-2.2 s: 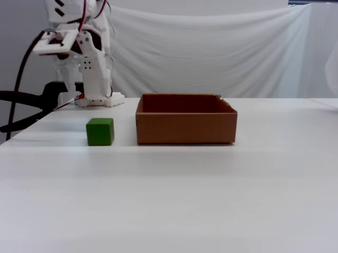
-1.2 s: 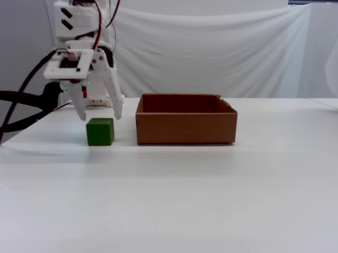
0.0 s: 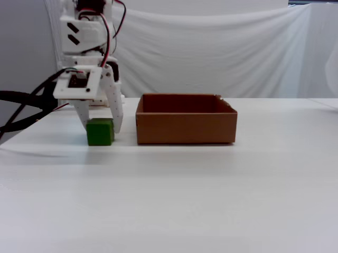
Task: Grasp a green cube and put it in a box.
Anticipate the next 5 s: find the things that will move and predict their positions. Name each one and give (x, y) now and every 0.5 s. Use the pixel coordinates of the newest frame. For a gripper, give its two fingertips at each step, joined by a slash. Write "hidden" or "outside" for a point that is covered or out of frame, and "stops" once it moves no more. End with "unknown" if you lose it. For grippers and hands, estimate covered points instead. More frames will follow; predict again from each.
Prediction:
green cube: (100, 132) (111, 113) (121, 95) (131, 76) (162, 80) (176, 101) (180, 113) (181, 117) stops
white robot gripper: (89, 133)/(117, 133) (99, 115)/(127, 115) (109, 98)/(136, 96) (118, 80)/(145, 78) (149, 83)/(175, 80) (162, 102)/(187, 99) (167, 113)/(191, 111) (167, 112)/(191, 110) (152, 107)/(175, 105) (118, 107)/(138, 105) (84, 108)/(102, 105)

